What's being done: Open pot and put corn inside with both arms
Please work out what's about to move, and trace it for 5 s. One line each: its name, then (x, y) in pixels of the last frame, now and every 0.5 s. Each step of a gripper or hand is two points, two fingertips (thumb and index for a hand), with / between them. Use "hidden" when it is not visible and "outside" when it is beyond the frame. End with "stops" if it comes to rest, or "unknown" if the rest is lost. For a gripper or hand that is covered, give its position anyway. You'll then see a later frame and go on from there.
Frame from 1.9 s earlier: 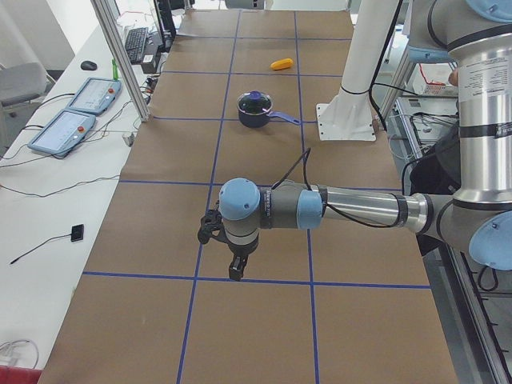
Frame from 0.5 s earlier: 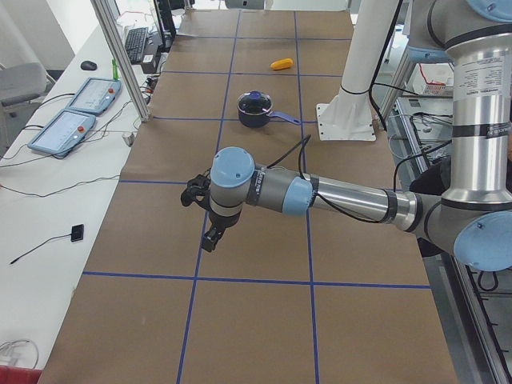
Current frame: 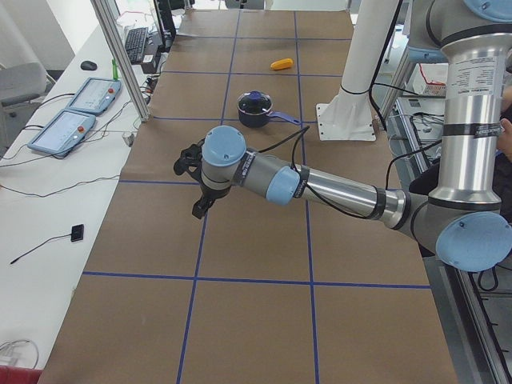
glass lid with blue knob: (254, 102) (254, 102) (254, 102) (254, 102) (254, 102) (254, 102) (254, 102) (254, 102) (253, 102) (249, 104) (245, 120)
human hand on the right: (502, 120)/(490, 122) (500, 120)/(485, 121) (497, 121)/(480, 120) (495, 121)/(477, 120) (494, 122)/(476, 121) (493, 123)/(474, 121) (493, 122)/(473, 120) (494, 120)/(472, 118) (494, 120)/(470, 117) (494, 122)/(472, 119) (494, 122)/(474, 120)
robot's left gripper: (203, 213)/(221, 191) (200, 178)/(214, 158) (217, 141)/(226, 125) (241, 107)/(245, 94) (250, 100)/(251, 88) (254, 101)/(256, 89) (255, 102)/(257, 91) (252, 104)/(254, 93) (252, 101)/(254, 93) (250, 97)/(253, 89) (238, 120)/(245, 111)

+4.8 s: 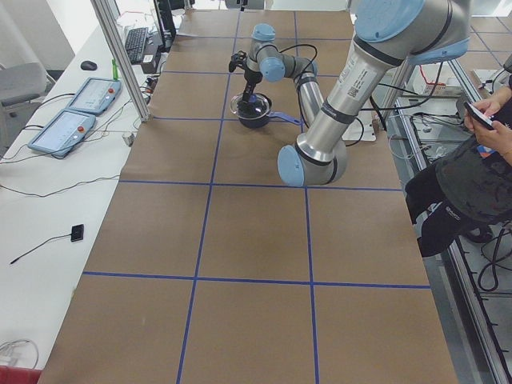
glass lid with blue knob: (247, 105) (243, 136) (239, 167) (242, 194) (245, 222) (246, 240) stops
robot's left gripper: (245, 106)/(249, 97) (232, 141)/(240, 132) (237, 186)/(247, 175) (239, 222)/(251, 211) (240, 235)/(251, 224) (239, 237)/(250, 226) (234, 235)/(250, 219) (212, 250)/(227, 229) (216, 273)/(225, 246) (216, 266)/(224, 238) (215, 266)/(224, 237)
robot's right gripper: (242, 14)/(238, 7) (242, 14)/(238, 7) (242, 14)/(238, 7) (242, 14)/(238, 7) (242, 14)/(238, 7) (242, 14)/(238, 7) (242, 14)/(238, 7) (240, 16)/(238, 10) (244, 24)/(242, 18) (257, 41)/(256, 34) (272, 56)/(268, 48)

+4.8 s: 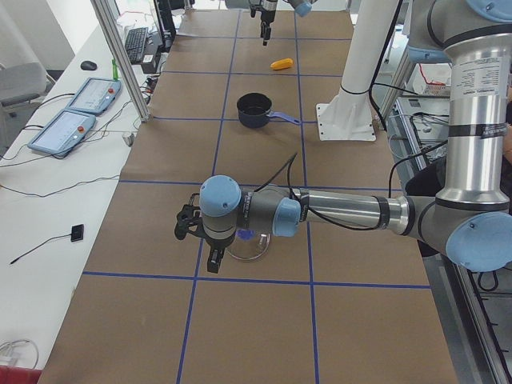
yellow corn cob: (282, 64) (282, 64) (282, 64) (280, 65) (277, 67) (273, 69) (264, 78) (255, 87) (248, 96) (253, 106) (258, 113)
robot's left gripper: (216, 266)/(224, 237) (215, 265)/(224, 237) (215, 265)/(224, 237) (215, 266)/(224, 238) (215, 266)/(224, 238) (217, 267)/(225, 239) (220, 270)/(228, 242) (220, 271)/(228, 242) (221, 271)/(229, 243) (221, 271)/(229, 243) (223, 276)/(231, 247)
robot's right gripper: (266, 49)/(263, 42) (276, 61)/(272, 53) (282, 68)/(277, 60) (282, 71)/(279, 66) (282, 70)/(279, 67) (267, 77)/(265, 74) (254, 83)/(253, 81) (244, 91)/(243, 89) (246, 101)/(245, 99) (242, 98)/(242, 93) (221, 73)/(221, 66)

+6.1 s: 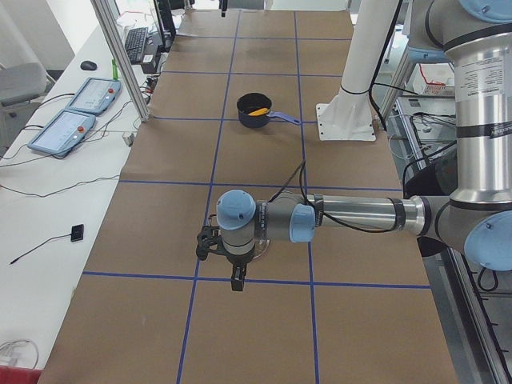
robot's left gripper: (240, 285)/(245, 257) (237, 278)/(243, 250) (237, 276)/(243, 249) (237, 275)/(243, 247) stops
robot's right gripper: (223, 20)/(221, 13) (245, 11)/(242, 4) (257, 12)/(255, 5) stops

